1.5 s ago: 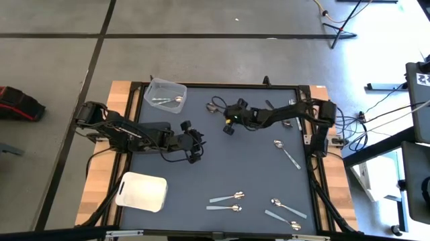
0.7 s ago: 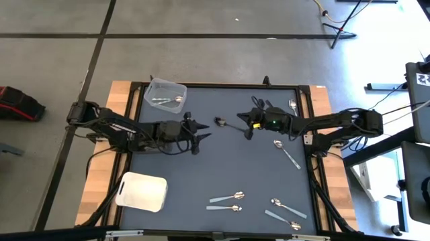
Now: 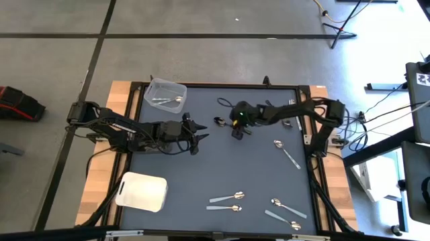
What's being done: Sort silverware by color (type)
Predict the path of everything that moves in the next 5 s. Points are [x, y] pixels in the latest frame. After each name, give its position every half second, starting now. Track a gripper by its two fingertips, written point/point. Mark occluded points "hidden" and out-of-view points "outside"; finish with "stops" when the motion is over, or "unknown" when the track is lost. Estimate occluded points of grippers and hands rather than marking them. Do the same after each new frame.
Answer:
dark spoon with black handle: [232, 126] [231, 125] [230, 125] [228, 122] [224, 120] [220, 120] [216, 120] [217, 118] [217, 119] [220, 116] [216, 118]
robot's left gripper: [207, 128]/[209, 134] [207, 129]/[209, 135] [207, 129]/[209, 135] [207, 124]/[209, 130] [210, 118]/[213, 123] [214, 122]/[216, 128] [212, 119]/[215, 125] [210, 116]/[213, 122] [212, 117]/[214, 124] [216, 115]/[219, 122] [215, 113]/[219, 118]
robot's right gripper: [230, 127]/[232, 121] [230, 129]/[231, 126] [230, 127]/[230, 126] [233, 123]/[233, 123] [225, 116]/[225, 116] [221, 119]/[221, 119] [217, 119]/[217, 119] stops

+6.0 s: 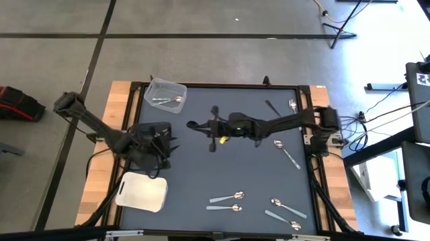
dark spoon with black handle: [199, 128] [177, 127] [166, 128] [163, 128] [158, 126] [155, 129] [155, 136] [155, 136] hidden hidden hidden
robot's left gripper: [177, 139]/[179, 146] [159, 116]/[163, 122] [155, 112]/[160, 118] [155, 112]/[160, 118] [155, 112]/[160, 118] [155, 112]/[159, 118] [160, 119]/[163, 126] [173, 131]/[175, 138] [188, 138]/[189, 145] [194, 144]/[195, 150] [194, 144]/[195, 150]
robot's right gripper: [193, 128]/[193, 128] [168, 126]/[168, 126] [163, 132]/[163, 132] [160, 133]/[161, 126] [159, 123]/[160, 116] [158, 133]/[157, 126] [186, 141]/[183, 133] [232, 133]/[231, 125] [269, 113]/[273, 108] [277, 112]/[281, 108] [276, 115]/[280, 111]

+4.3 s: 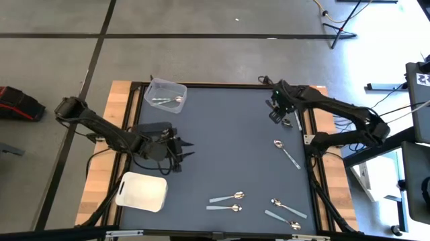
dark spoon with black handle: [278, 114] [278, 114] [279, 114] [257, 107] [230, 121] [217, 133] [211, 137] [210, 138] [198, 139] hidden hidden
robot's left gripper: [194, 146]/[195, 152] [194, 143]/[195, 150] [194, 144]/[195, 150] [194, 143]/[195, 149] [199, 132]/[200, 138] [212, 131]/[213, 137] [215, 132]/[216, 139] [216, 137]/[216, 138] [201, 138]/[201, 139] [166, 130]/[167, 131] [161, 128]/[162, 129]
robot's right gripper: [277, 112]/[282, 108] [276, 113]/[280, 109] [277, 114]/[277, 114] [254, 109]/[254, 108] [225, 124]/[225, 124] [213, 135]/[213, 135] [211, 138]/[211, 138] [211, 138]/[211, 138] [235, 136]/[234, 130] [247, 138]/[246, 132] [247, 138]/[246, 132]

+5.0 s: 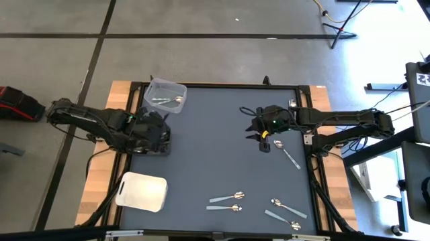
black plastic container: [150, 140] [150, 142] [152, 149] [152, 151] [152, 152] [152, 152] [153, 152] [153, 152] [151, 160] stops
robot's left gripper: [161, 128]/[162, 129] [146, 142]/[146, 142] [147, 141]/[149, 144] [159, 144]/[160, 148] [163, 148]/[164, 152] [164, 147]/[165, 151] [165, 150]/[165, 150] [155, 148]/[155, 148] [151, 150]/[151, 150] [151, 150]/[151, 153] [161, 146]/[162, 150]

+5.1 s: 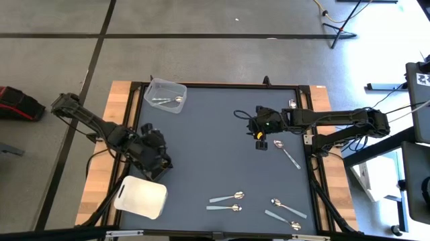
silver spoon with pale blue handle: [287, 154] [287, 154] [287, 154] [287, 154] [287, 154] [287, 154] [287, 154] [287, 154] [286, 152] [282, 146] [263, 137]
black plastic container: [150, 161] [150, 161] [150, 161] [150, 160] [152, 156] [153, 151] [154, 148] stops
robot's left gripper: [166, 144]/[167, 148] [175, 162]/[175, 166] [171, 155]/[171, 159] [155, 152]/[156, 156] [157, 137]/[159, 140] [167, 132]/[169, 135] [186, 143]/[187, 147] [187, 146]/[188, 150] [187, 147]/[187, 151] [187, 147]/[188, 151] [189, 138]/[190, 145]
robot's right gripper: [247, 133]/[247, 128] [247, 134]/[248, 128] [247, 134]/[248, 128] [247, 133]/[248, 128] [248, 131]/[248, 126] [263, 121]/[265, 116] [285, 144]/[288, 141] [283, 149]/[286, 146] [280, 149]/[284, 146] [279, 146]/[280, 146] [255, 129]/[255, 129]

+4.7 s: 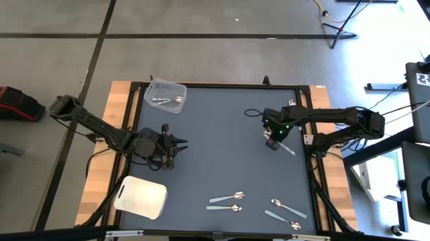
silver spoon with pale blue handle: [279, 143] [253, 133] [226, 124] [219, 132] [214, 137] [207, 133] [197, 123] [175, 102] [169, 97] stops
robot's left gripper: [188, 142]/[189, 147] [189, 133]/[191, 142] [200, 128]/[203, 136] [212, 132]/[213, 141] [217, 137]/[218, 146] [217, 140]/[217, 141] [195, 119]/[196, 120] [174, 91]/[174, 92] [167, 90]/[168, 91] [164, 89]/[167, 93] [166, 92]/[170, 97]
robot's right gripper: [274, 140]/[274, 140] [241, 122]/[241, 122] [225, 124]/[225, 124] [218, 136]/[218, 136] [211, 139]/[211, 138] [210, 140]/[210, 139] [230, 140]/[229, 133] stops

